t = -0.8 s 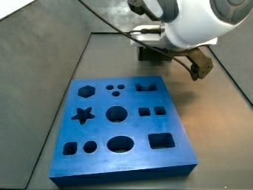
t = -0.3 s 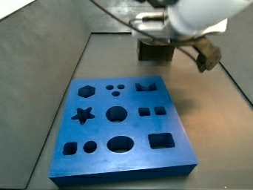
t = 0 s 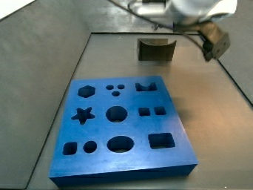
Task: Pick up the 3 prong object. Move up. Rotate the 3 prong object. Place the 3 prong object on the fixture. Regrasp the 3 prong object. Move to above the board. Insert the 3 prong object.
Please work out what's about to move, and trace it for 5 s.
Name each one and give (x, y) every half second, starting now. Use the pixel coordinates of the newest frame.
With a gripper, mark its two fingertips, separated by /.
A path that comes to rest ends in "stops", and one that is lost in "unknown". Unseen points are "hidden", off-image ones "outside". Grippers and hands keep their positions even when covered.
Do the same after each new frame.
purple three-prong object: (168, 23) (169, 5) hidden hidden hidden (123, 1) (122, 3) (121, 9) (123, 15) (124, 20) (116, 32)
gripper: (171, 29)/(159, 30) (177, 7)/(163, 8) outside outside outside outside outside outside outside (126, 1)/outside (113, 26)/(101, 19)

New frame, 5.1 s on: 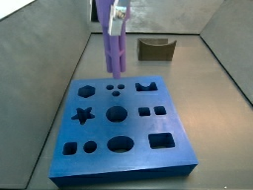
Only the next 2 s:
purple three-prong object: (114, 35) (114, 47) (113, 55) (111, 58) (108, 60)
gripper: (113, 31)/(102, 24) (113, 52)/(103, 46) (113, 56)/(103, 49) (109, 58)/(99, 51) (112, 72)/(103, 64)

